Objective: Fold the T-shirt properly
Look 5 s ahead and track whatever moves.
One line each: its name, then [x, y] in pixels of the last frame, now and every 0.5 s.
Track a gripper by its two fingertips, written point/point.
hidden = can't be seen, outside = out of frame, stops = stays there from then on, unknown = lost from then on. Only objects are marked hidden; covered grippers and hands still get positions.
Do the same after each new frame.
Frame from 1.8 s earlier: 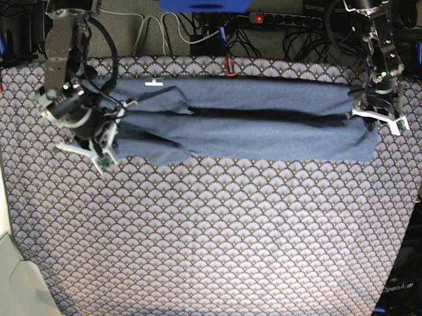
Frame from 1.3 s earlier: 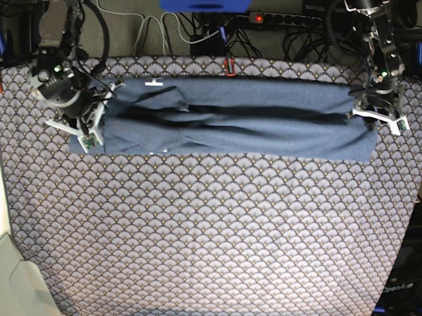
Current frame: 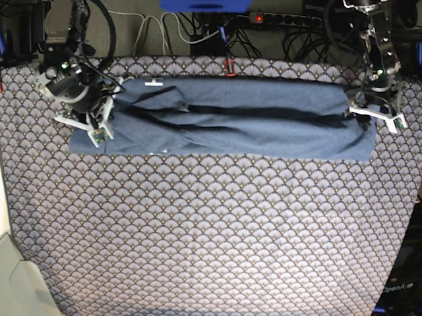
blue T-shirt: [222, 118] [222, 118] [222, 118] [222, 119] [222, 120] [215, 121] [200, 121] [185, 119] [178, 118] stops
robot's left gripper: [378, 121]/[360, 129] [369, 124]/[361, 127] [370, 123]/[362, 126] [383, 121]/[360, 130] [376, 124]/[354, 133] [362, 133]/[357, 135] [310, 160]/[305, 160] [212, 133]/[206, 130] [198, 125]/[192, 123] [200, 133]/[175, 122] [288, 135]/[264, 132]
robot's right gripper: [111, 118]/[109, 119] [110, 118]/[108, 119] [110, 117]/[108, 118] [110, 117]/[108, 118] [109, 117]/[108, 118] [109, 118]/[107, 119] [109, 117]/[107, 118] [108, 118]/[107, 119] [109, 116]/[107, 117] [105, 111]/[104, 112] [100, 110]/[82, 119]

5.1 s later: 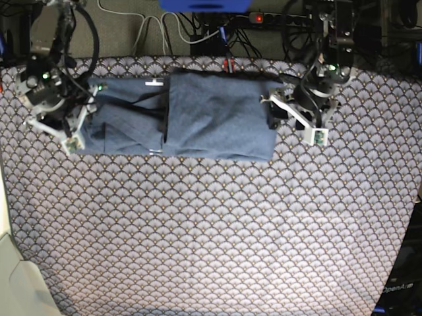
blue T-shirt: [178, 117] [178, 117] [178, 117] [178, 117] [178, 117] [179, 117] [187, 117] [201, 117] [214, 118] [222, 120] [226, 120]
robot's left gripper: [291, 129]/[268, 127] [289, 128]/[266, 127] [289, 126]/[266, 125] [289, 126]/[266, 125] [290, 128]/[267, 126] [293, 136]/[269, 133] [333, 132]/[310, 134] [362, 114]/[341, 119] [363, 108]/[341, 113] [363, 101]/[341, 105] [362, 101]/[340, 105]
robot's right gripper: [89, 117]/[71, 125] [90, 118]/[72, 123] [89, 120]/[73, 123] [90, 121]/[74, 124] [92, 119]/[89, 120] [83, 127]/[80, 128] [105, 125]/[102, 126] [150, 131]/[147, 132] [200, 128]/[198, 130] [236, 132]/[234, 134] [248, 134]/[246, 135]

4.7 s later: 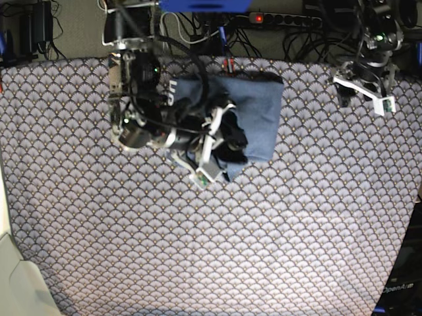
blue T-shirt: [224, 120] [228, 120] [230, 119] [230, 119] [229, 120] [228, 120] [228, 120] [228, 120] [228, 121] [225, 125] [215, 140]
robot's left gripper: [362, 100]/[340, 105] [361, 101]/[339, 105] [361, 101]/[339, 105] [360, 100]/[339, 104] [360, 100]/[339, 104] [361, 95]/[339, 99] [359, 95]/[338, 99] [314, 74]/[313, 74] [276, 81]/[276, 81] [262, 93]/[261, 93] [253, 138]/[252, 138]
robot's right gripper: [243, 141]/[241, 143] [264, 129]/[262, 130] [271, 128]/[266, 132] [296, 137]/[286, 148] [282, 136]/[272, 148] [276, 141]/[266, 149] [281, 149]/[270, 159] [226, 152]/[225, 153] [172, 135]/[171, 136] [163, 126]/[162, 126] [156, 114]/[155, 114]

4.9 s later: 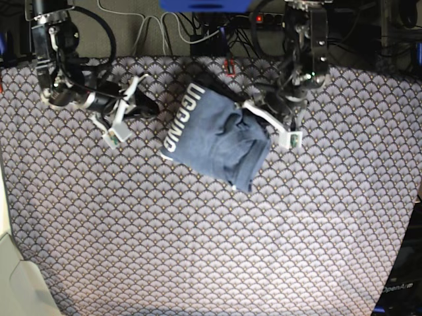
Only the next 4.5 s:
blue T-shirt: [218, 136] [202, 155] stops
robot's left gripper: [253, 126]/[253, 126] [234, 177]/[234, 177] [272, 206]/[271, 206] [356, 129]/[356, 129] [362, 112]/[362, 112] [363, 111]/[362, 111] [355, 74]/[354, 75] [311, 28]/[311, 28] outside outside
robot's right gripper: [158, 112]/[157, 113] [154, 109]/[153, 110] [163, 116]/[163, 117] [215, 135]/[215, 136] [217, 125]/[217, 126] [221, 128]/[220, 129] [154, 134]/[154, 134] [99, 50]/[98, 51] outside [129, 4]/[129, 4]

